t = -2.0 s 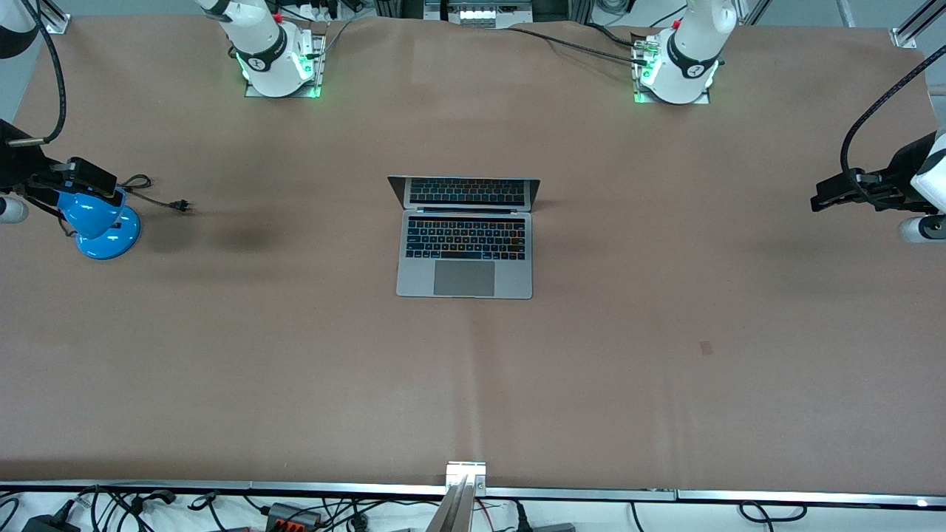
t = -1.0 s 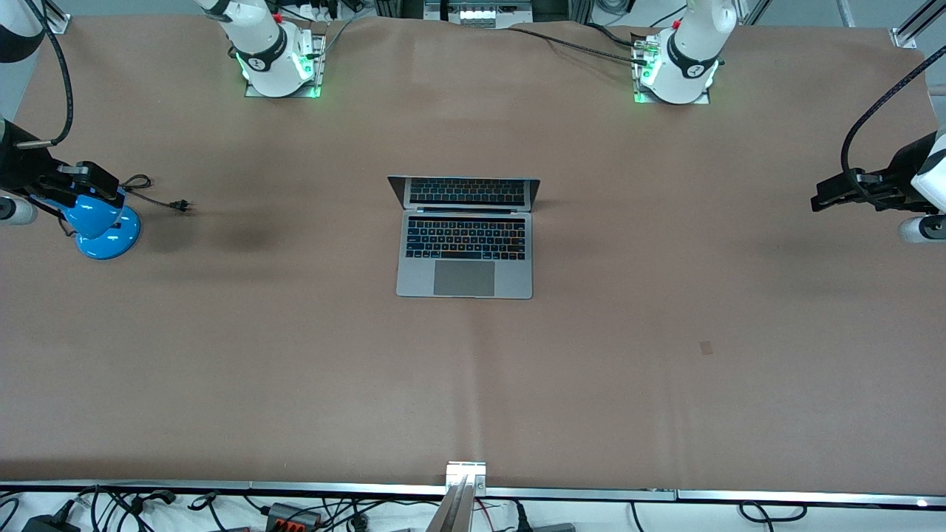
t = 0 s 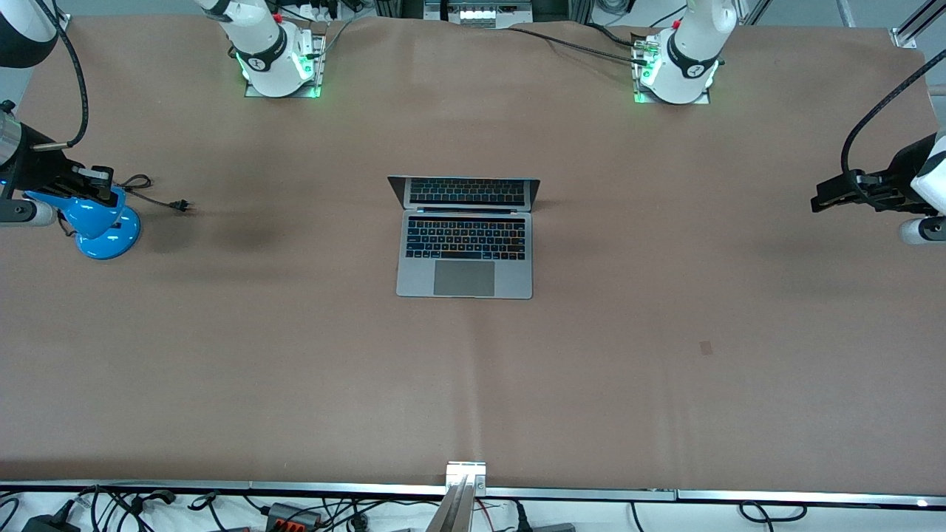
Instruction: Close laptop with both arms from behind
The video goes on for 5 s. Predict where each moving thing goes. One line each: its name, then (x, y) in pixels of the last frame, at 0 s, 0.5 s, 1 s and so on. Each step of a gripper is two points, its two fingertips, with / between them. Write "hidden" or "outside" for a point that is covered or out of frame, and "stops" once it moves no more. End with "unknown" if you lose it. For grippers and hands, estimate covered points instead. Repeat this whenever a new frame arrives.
robot's left gripper: (814, 206)/(873, 206) (815, 212)/(858, 212) (829, 213)/(835, 213) (798, 208)/(798, 208) (673, 223)/(673, 223) (589, 186)/(590, 186) (531, 158)/(532, 158) (519, 168)/(519, 168) (517, 190)/(517, 190) (525, 227)/(525, 227) (527, 248)/(527, 248)
robot's right gripper: (113, 202)/(114, 202) (117, 202)/(118, 202) (177, 198)/(178, 198) (273, 178)/(274, 178) (330, 157)/(331, 157) (376, 134)/(376, 134) (406, 131)/(407, 131) (399, 156)/(399, 156) (407, 176)/(407, 176) (410, 192)/(410, 192) (414, 231)/(414, 231)

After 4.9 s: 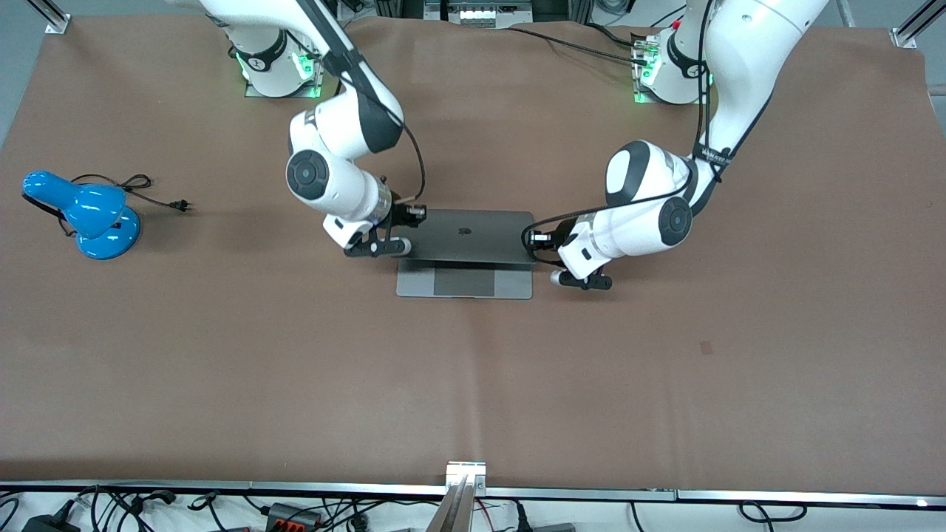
robot's left gripper: (527, 247)/(527, 247) (526, 259)/(526, 259) (525, 277)/(525, 277) (521, 278)/(521, 278) (524, 285)/(524, 285) (566, 283)/(568, 283) (648, 258)/(657, 258) (702, 262)/(730, 262) (768, 225)/(819, 227) (799, 226)/(856, 225) (784, 203)/(843, 200)
robot's right gripper: (414, 225)/(414, 225) (412, 255)/(413, 255) (415, 264)/(415, 264) (415, 265)/(416, 265) (409, 270)/(409, 270) (365, 265)/(365, 265) (299, 258)/(313, 258) (208, 250)/(259, 253) (126, 242)/(182, 250) (75, 258)/(126, 266) (29, 244)/(86, 249)

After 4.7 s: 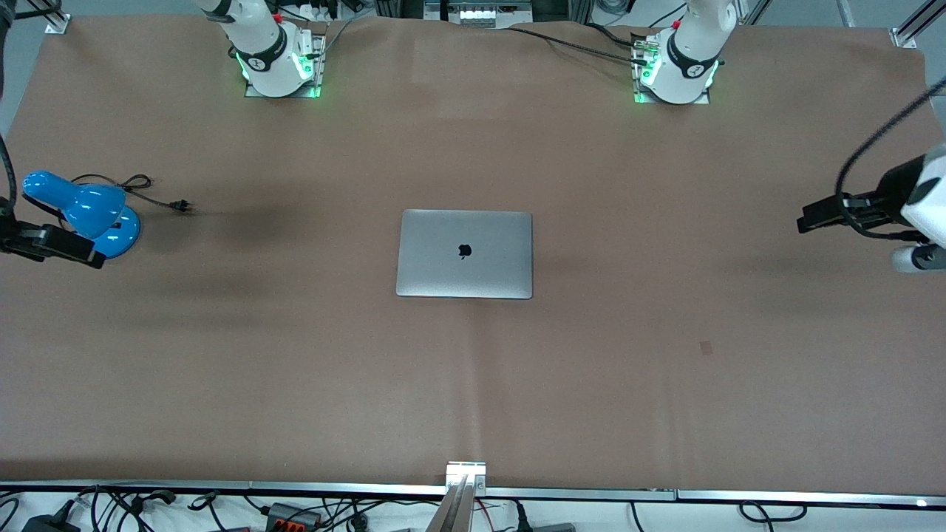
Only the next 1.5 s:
robot's left gripper: (801, 227)/(859, 224) (784, 192)/(843, 191) stops
robot's right gripper: (49, 256)/(102, 263) (32, 242)/(90, 246) (52, 194)/(110, 198) (56, 174)/(115, 176)

